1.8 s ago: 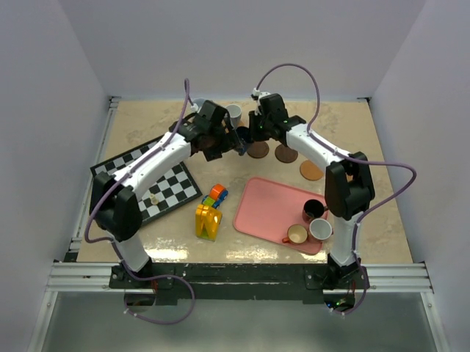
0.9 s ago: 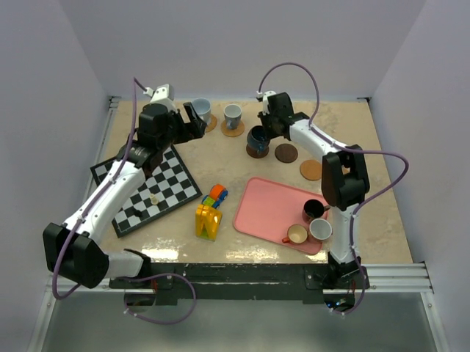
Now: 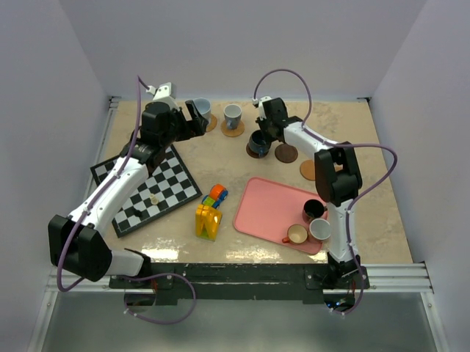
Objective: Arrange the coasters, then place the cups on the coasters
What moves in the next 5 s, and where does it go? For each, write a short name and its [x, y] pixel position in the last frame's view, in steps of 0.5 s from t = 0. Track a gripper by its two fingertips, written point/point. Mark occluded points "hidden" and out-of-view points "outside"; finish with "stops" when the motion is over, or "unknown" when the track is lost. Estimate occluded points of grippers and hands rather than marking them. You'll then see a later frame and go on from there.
small orange cup: [297, 235] [297, 235] [297, 235] [297, 235] [297, 235] [297, 235] [297, 235] [297, 235] [297, 233] [296, 231] [290, 224]
robot's left gripper: [185, 125]/[207, 121] [185, 125]/[207, 121] [185, 125]/[207, 120] [186, 126]/[207, 121] [186, 126]/[207, 120] [187, 129]/[208, 125] [250, 163]/[267, 175] [280, 207]/[292, 223] [282, 215]/[295, 229] [289, 218]/[295, 224] [287, 219]/[287, 220]
robot's right gripper: [268, 137]/[270, 136] [267, 137]/[269, 136] [266, 137]/[267, 137] [264, 138]/[270, 135] [258, 137]/[274, 129] [257, 108]/[279, 102] [293, 100]/[317, 102] [315, 99]/[342, 102] [312, 114]/[338, 116] stops

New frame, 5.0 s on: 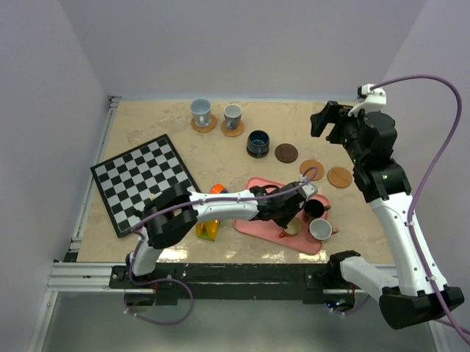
small orange cup: [292, 227] [258, 163] [247, 155] [242, 152] [248, 153] [274, 139] [289, 138] [288, 146] [291, 148] stops
robot's left gripper: [287, 219]/[287, 220] [250, 161]/[250, 161] [233, 153]/[233, 153] [234, 152]/[234, 152] [232, 156]/[243, 155] [208, 160]/[230, 158] [187, 134]/[207, 129] [184, 133]/[204, 129] [182, 137]/[203, 132] stops
robot's right gripper: [313, 115]/[340, 118] [299, 119]/[321, 120] [257, 149]/[276, 148] [247, 153]/[260, 153] [252, 154]/[253, 154] [288, 133]/[289, 133] [292, 138]/[292, 138] [294, 143]/[294, 142] [297, 145]/[298, 145] stops

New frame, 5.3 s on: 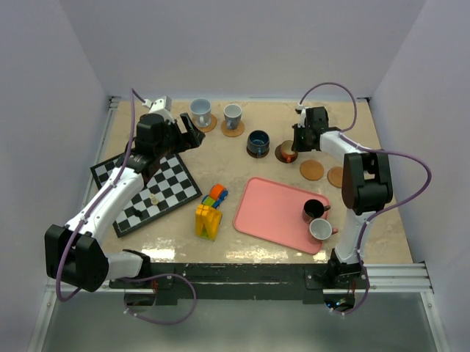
brown mug with black interior: [314, 210] [314, 210] [314, 210] [314, 210] [314, 210] [314, 210] [311, 211] [305, 209] [270, 181] [255, 173] [252, 170]
robot's left gripper: [183, 139]/[203, 134] [183, 139]/[204, 135] [184, 140]/[204, 135] [184, 141]/[204, 136] [210, 139]/[231, 141] [275, 179]/[293, 188] [294, 203]/[311, 213] [300, 208]/[301, 208] [260, 169]/[260, 170] [243, 164]/[244, 164] [248, 164]/[248, 164]
robot's right gripper: [294, 149]/[295, 149] [294, 147]/[295, 147] [295, 147]/[296, 147] [289, 147]/[301, 146] [295, 121]/[316, 121] [332, 85]/[358, 90] [329, 101]/[355, 106] [329, 105]/[355, 110] [321, 116]/[346, 116] [268, 154]/[285, 150] [262, 162]/[276, 158]

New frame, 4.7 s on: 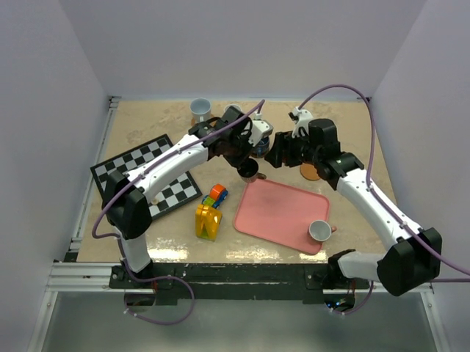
brown mug with black interior: [249, 170] [252, 169] [256, 169] [263, 170] [266, 173] [272, 178] hidden hidden hidden hidden hidden
robot's left gripper: [245, 164]/[245, 164] [248, 164]/[249, 165] [249, 161]/[249, 162] [258, 165]/[258, 165] [258, 167]/[259, 167] [251, 159]/[262, 165] [221, 135]/[241, 141] [196, 127]/[217, 129] [196, 134]/[216, 136] stops
robot's right gripper: [265, 157]/[282, 153] [262, 164]/[276, 160] [263, 162]/[278, 158] [261, 161]/[271, 158] [267, 163]/[268, 163] [276, 176]/[277, 176] [297, 160]/[298, 160] [319, 162]/[319, 163] [327, 158]/[328, 159] [327, 162]/[327, 163] [325, 163]/[326, 163]

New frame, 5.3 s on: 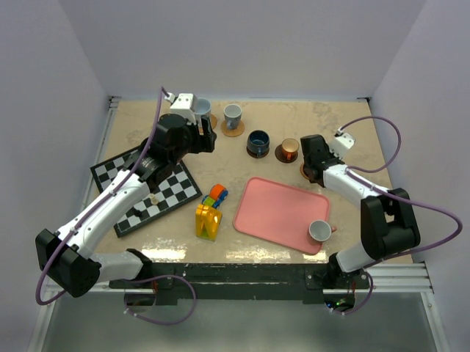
pink mug with white interior: [320, 231] [320, 231] [320, 231] [320, 231] [320, 231] [320, 231] [320, 231] [318, 232] [297, 219] [267, 192] [251, 176]
robot's left gripper: [194, 133]/[215, 135] [194, 133]/[215, 135] [193, 133]/[215, 134] [193, 133]/[215, 134] [194, 134]/[215, 136] [255, 173]/[272, 183] [298, 212]/[314, 223] [310, 223]/[315, 227] [290, 210]/[290, 210] [240, 165]/[241, 166] [247, 167]/[247, 168]
robot's right gripper: [326, 162]/[326, 163] [326, 162]/[327, 162] [324, 161]/[326, 162] [321, 158]/[329, 165] [322, 147]/[338, 160] [337, 115]/[360, 130] [350, 108]/[374, 124] [347, 111]/[372, 126] [338, 113]/[365, 123] [278, 141]/[297, 136] [258, 167]/[273, 161]

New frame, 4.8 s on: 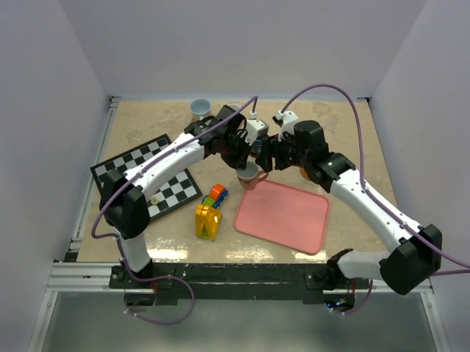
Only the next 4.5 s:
pink mug with white interior: [249, 175] [253, 176] [256, 179] [259, 188] [260, 194] [259, 199] [256, 199] [256, 200] [256, 200] [262, 188]
robot's left gripper: [245, 167]/[245, 167] [250, 166]/[251, 166] [252, 170]/[252, 170] [255, 182]/[255, 183] [261, 186]/[261, 186] [256, 188]/[258, 192] [249, 184]/[262, 193] [240, 191]/[256, 192] [243, 203]/[248, 202] [252, 183]/[252, 183]
robot's right gripper: [257, 160]/[271, 154] [256, 169]/[269, 163] [258, 170]/[264, 168] [264, 179]/[266, 178] [276, 174]/[292, 174] [283, 170]/[300, 171] [283, 169]/[301, 171] [278, 167]/[296, 167] [277, 166]/[296, 165] [270, 174]/[291, 170]

